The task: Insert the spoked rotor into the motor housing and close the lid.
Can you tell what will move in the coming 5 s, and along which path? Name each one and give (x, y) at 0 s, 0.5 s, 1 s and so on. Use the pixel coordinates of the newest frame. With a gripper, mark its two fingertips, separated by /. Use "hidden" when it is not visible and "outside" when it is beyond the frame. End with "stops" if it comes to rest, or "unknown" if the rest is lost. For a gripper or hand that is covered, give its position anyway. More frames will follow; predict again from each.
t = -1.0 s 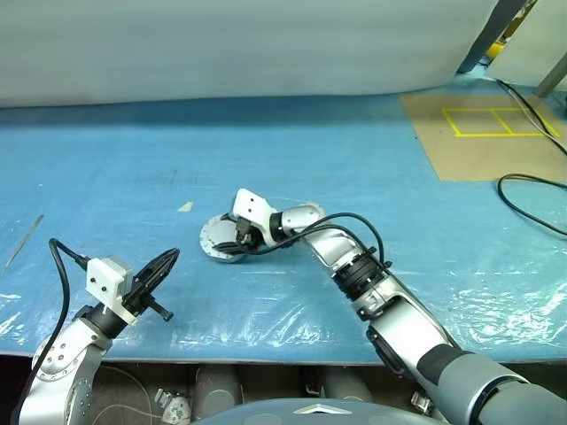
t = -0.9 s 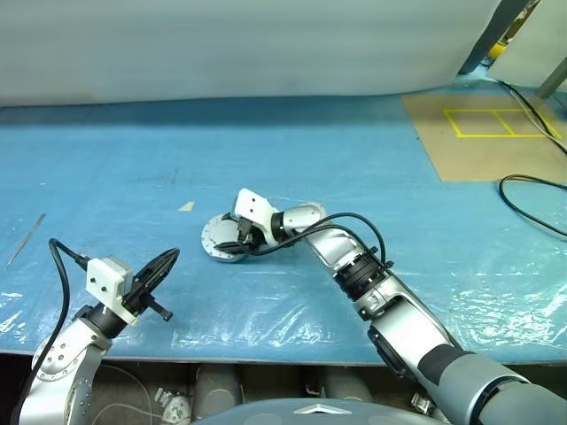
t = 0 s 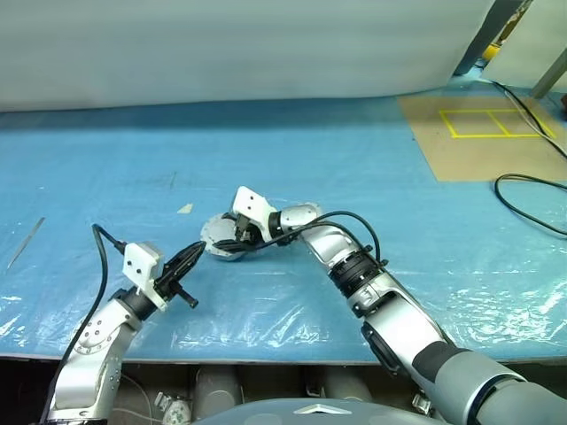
left gripper: (203, 242)/(205, 245) (196, 236)/(198, 240) (190, 231)/(191, 235) (196, 228)/(198, 231) (199, 228)/(201, 232) (206, 231)/(207, 235) (213, 234)/(214, 238) stops
right gripper: (213, 245)/(222, 216) (218, 246)/(225, 216) (221, 242)/(229, 213) (215, 241)/(225, 212) (211, 243)/(221, 215) (213, 245)/(223, 216) (214, 246)/(224, 218) (217, 245)/(229, 212) (223, 232)/(236, 202) (225, 237)/(236, 225) (224, 234)/(233, 240)

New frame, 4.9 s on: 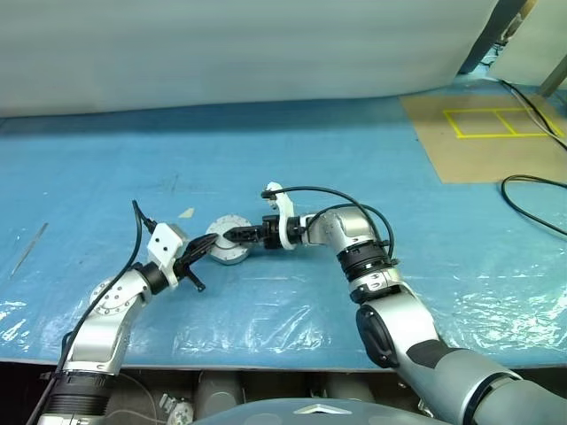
round silver motor housing with lid: (229, 240) (223, 241) (223, 239) (225, 229) (233, 189) (231, 176) (220, 182) (218, 180) (221, 180) (220, 171) (218, 147)
left gripper: (216, 234)/(216, 238) (213, 230)/(214, 235) (210, 228)/(211, 233) (193, 218)/(195, 221) (205, 210)/(206, 215) (214, 194)/(215, 203) (220, 178)/(220, 193) (217, 173)/(217, 186) (217, 173)/(217, 184) (175, 163)/(176, 169) (166, 161)/(167, 166)
right gripper: (223, 236)/(233, 240) (226, 226)/(232, 240) (229, 221)/(233, 236) (233, 212)/(237, 224) (246, 176)/(247, 187) (246, 163)/(246, 174) (234, 169)/(236, 179) (232, 166)/(235, 177) (230, 157)/(236, 178) (231, 154)/(235, 163) (229, 156)/(232, 160)

